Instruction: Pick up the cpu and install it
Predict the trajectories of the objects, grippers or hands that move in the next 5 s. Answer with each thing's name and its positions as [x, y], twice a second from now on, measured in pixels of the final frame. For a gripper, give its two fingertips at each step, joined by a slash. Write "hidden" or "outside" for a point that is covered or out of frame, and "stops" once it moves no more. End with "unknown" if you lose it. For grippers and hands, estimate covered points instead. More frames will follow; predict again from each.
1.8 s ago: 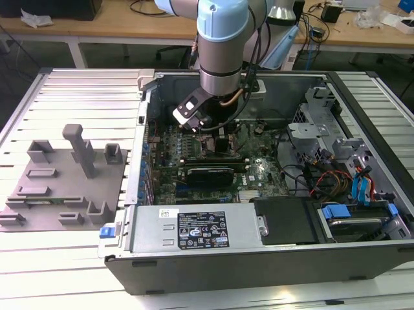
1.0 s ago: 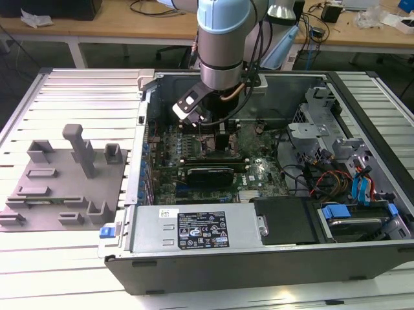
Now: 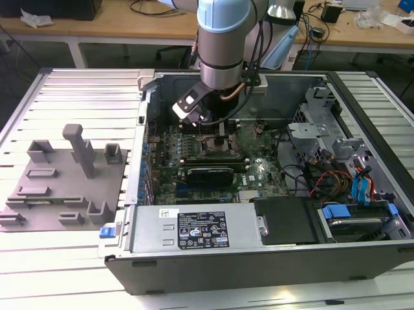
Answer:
gripper: [219, 143]/[219, 143] [219, 143]/[218, 143] [216, 143]/[216, 143] [218, 143]/[218, 143] [218, 144]/[218, 144] [218, 145]/[218, 145] [218, 145]/[218, 145] [218, 145]/[218, 145] [218, 143]/[218, 143] [218, 139]/[218, 139] [219, 135]/[219, 134]

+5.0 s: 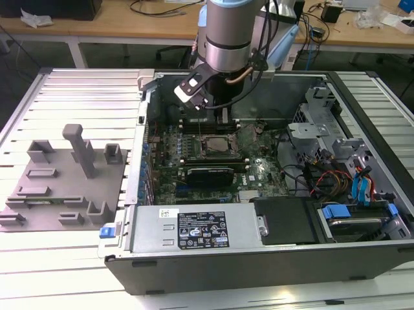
gripper: [219, 135]/[219, 134] [220, 132]/[220, 132] [220, 132]/[220, 132] [220, 132]/[220, 132] [224, 132]/[224, 132] [227, 132]/[227, 132] [228, 130]/[228, 130] [229, 125]/[228, 125] [230, 118]/[230, 117] stops

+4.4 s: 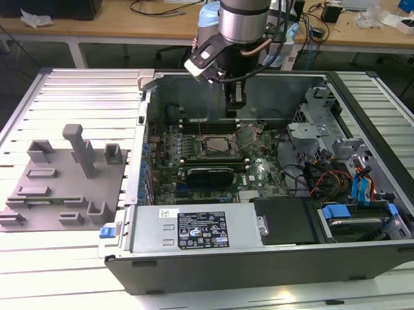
gripper: [230, 117]/[230, 116] [231, 117]/[231, 116] [235, 117]/[235, 116] [241, 116]/[241, 116] [249, 116]/[249, 116] [258, 116]/[257, 116] [265, 117]/[265, 116] [267, 121]/[267, 121] [267, 126]/[267, 126] [266, 129]/[266, 129] [264, 134]/[264, 134]

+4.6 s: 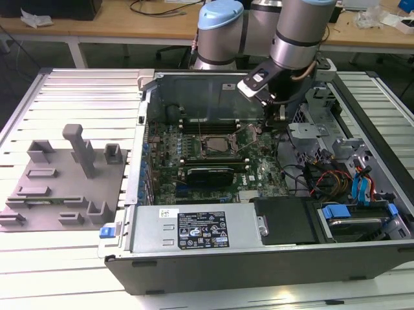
gripper: [266, 130]/[266, 130] [263, 135]/[263, 134] [263, 136]/[263, 136] [261, 136]/[261, 136] [260, 135]/[260, 135] [260, 134]/[260, 134] [260, 134]/[260, 134] [258, 134]/[258, 134] [257, 134]/[257, 134] [255, 134]/[255, 134] [252, 134]/[252, 133]

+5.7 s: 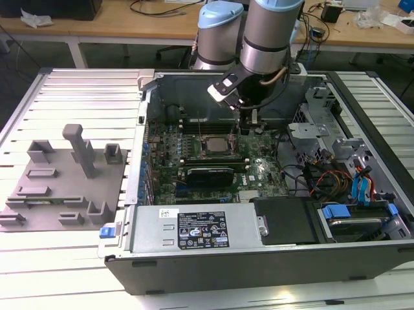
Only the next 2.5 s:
metal CPU socket load plate: [235, 134] [225, 141] [219, 145] stops
gripper: [242, 134]/[242, 133] [234, 134]/[234, 133] [232, 134]/[232, 133] [228, 134]/[228, 134] [226, 134]/[226, 134] [224, 137]/[224, 136]

